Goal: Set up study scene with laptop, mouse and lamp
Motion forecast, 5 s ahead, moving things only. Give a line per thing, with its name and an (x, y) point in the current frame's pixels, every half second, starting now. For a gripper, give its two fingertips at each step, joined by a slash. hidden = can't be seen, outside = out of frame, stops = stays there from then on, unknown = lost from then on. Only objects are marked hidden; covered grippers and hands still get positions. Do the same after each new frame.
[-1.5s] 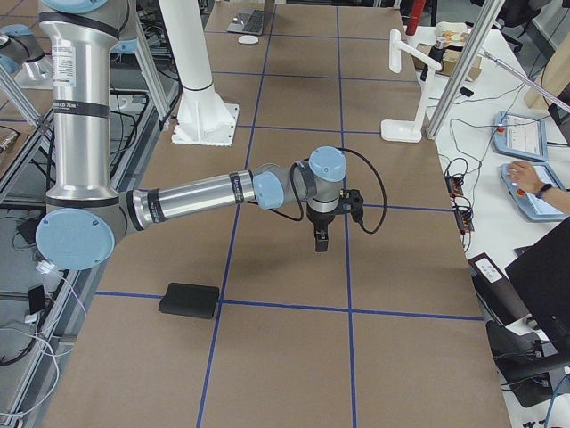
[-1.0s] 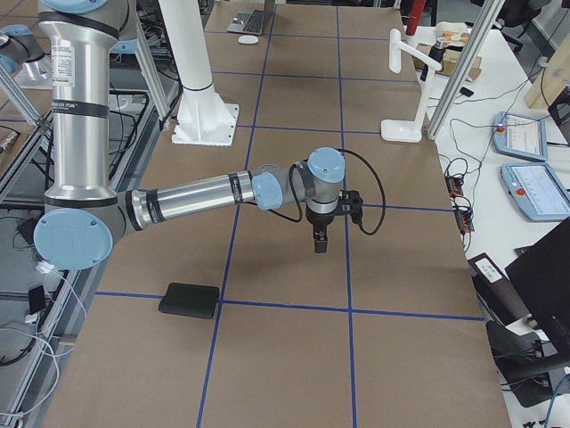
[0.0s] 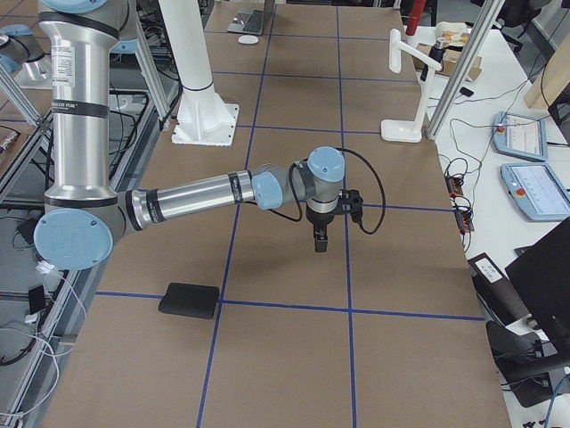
robot's right gripper: (316, 223)/(319, 249) (316, 222)/(319, 248) (315, 219)/(319, 244) (316, 216)/(320, 241) (318, 212)/(324, 236) (317, 209)/(323, 233) stops

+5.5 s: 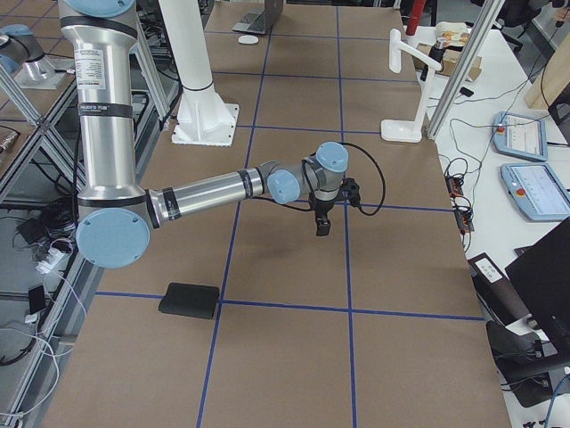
grey laptop: (262, 16) (288, 14) (314, 12) (313, 39) (311, 67) (310, 91) (311, 108) (314, 119) (323, 120) (332, 121) (338, 122)
robot's left gripper: outside outside outside outside (333, 17)/(334, 17) (317, 44)/(318, 44) (322, 62)/(323, 62) (334, 79)/(335, 79) (347, 86)/(348, 86) (358, 85)/(359, 85) (360, 85)/(365, 83)
robot's right gripper: (313, 211)/(319, 234) (315, 211)/(321, 234) (316, 212)/(322, 235) (316, 219)/(321, 242) (315, 222)/(320, 245) (315, 224)/(320, 248) stops

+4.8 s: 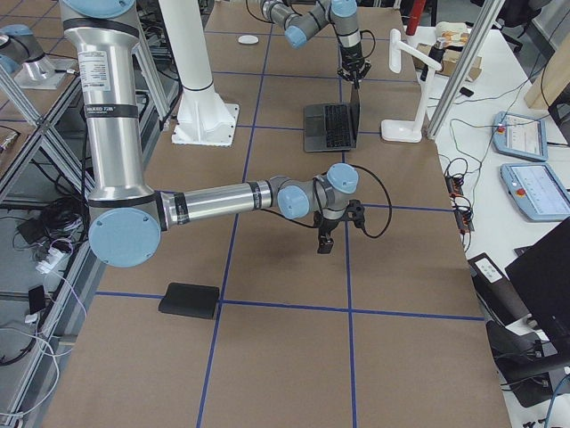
robot's left gripper: (360, 86)/(362, 85) (354, 79)/(369, 75) (330, 49)/(350, 47) (319, 36)/(334, 40) (321, 33)/(335, 38) (323, 31)/(336, 35) (322, 22)/(330, 29) (323, 16)/(329, 24) stops
robot's right gripper: (316, 228)/(321, 251) (317, 227)/(321, 250) (318, 224)/(322, 248) (305, 241)/(315, 266) (264, 270)/(277, 296) (237, 277)/(251, 302) (223, 274)/(236, 298) (210, 273)/(223, 295) (207, 274)/(220, 294) (213, 274)/(228, 293) (220, 275)/(236, 293)

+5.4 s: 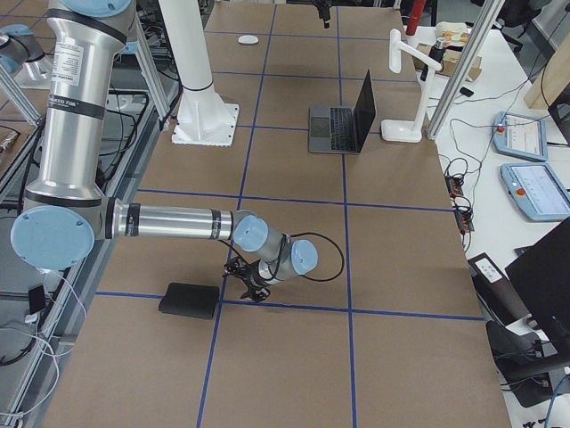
robot's right gripper: (225, 275)/(241, 295) (221, 282)/(236, 305) (212, 283)/(225, 305) (204, 284)/(217, 306) (205, 279)/(217, 301) (198, 283)/(210, 305) (199, 274)/(210, 297) (198, 272)/(208, 295) (199, 269)/(208, 292) (198, 274)/(204, 287) (200, 281)/(200, 282)

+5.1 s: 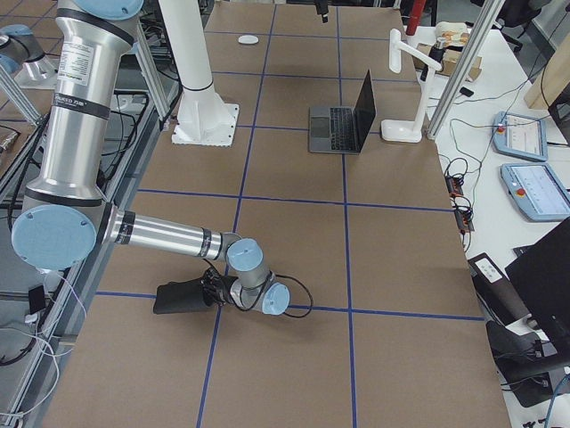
black mouse pad: (183, 297) (192, 290) (231, 265) (261, 249) (287, 238) (304, 222) (316, 205) (325, 192) (329, 187) stops
robot's right gripper: (200, 282)/(200, 282) (207, 275)/(207, 275) (240, 247)/(240, 247) (278, 230)/(278, 230) (301, 215)/(301, 215) (314, 194)/(314, 194) (324, 177)/(324, 177) (335, 163)/(335, 163) (342, 159)/(342, 159) (345, 157)/(344, 161) (353, 146)/(347, 166)

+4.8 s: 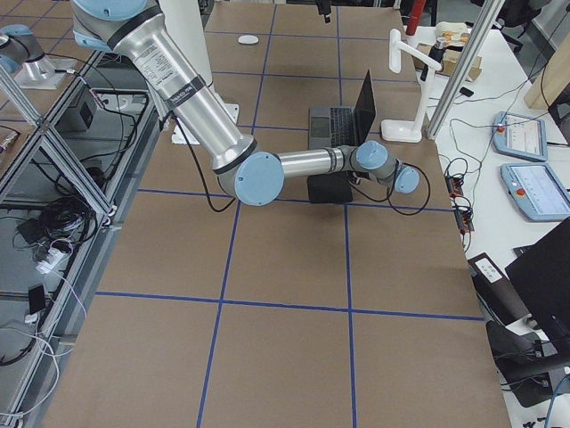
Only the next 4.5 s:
robot's left gripper: (320, 11)/(326, 19) (320, 11)/(327, 19) (320, 11)/(326, 19) (320, 11)/(325, 20) (318, 13)/(318, 23) (302, 13)/(301, 22) (280, 10)/(282, 17) (271, 9)/(274, 16) (273, 16)/(275, 23) (265, 25)/(267, 33)
robot's right gripper: (348, 152)/(344, 165) (357, 139)/(350, 161) (364, 138)/(357, 161) (351, 164)/(347, 188) (340, 189)/(340, 214) (332, 200)/(333, 226) (326, 211)/(327, 235) (321, 212)/(319, 237) stops

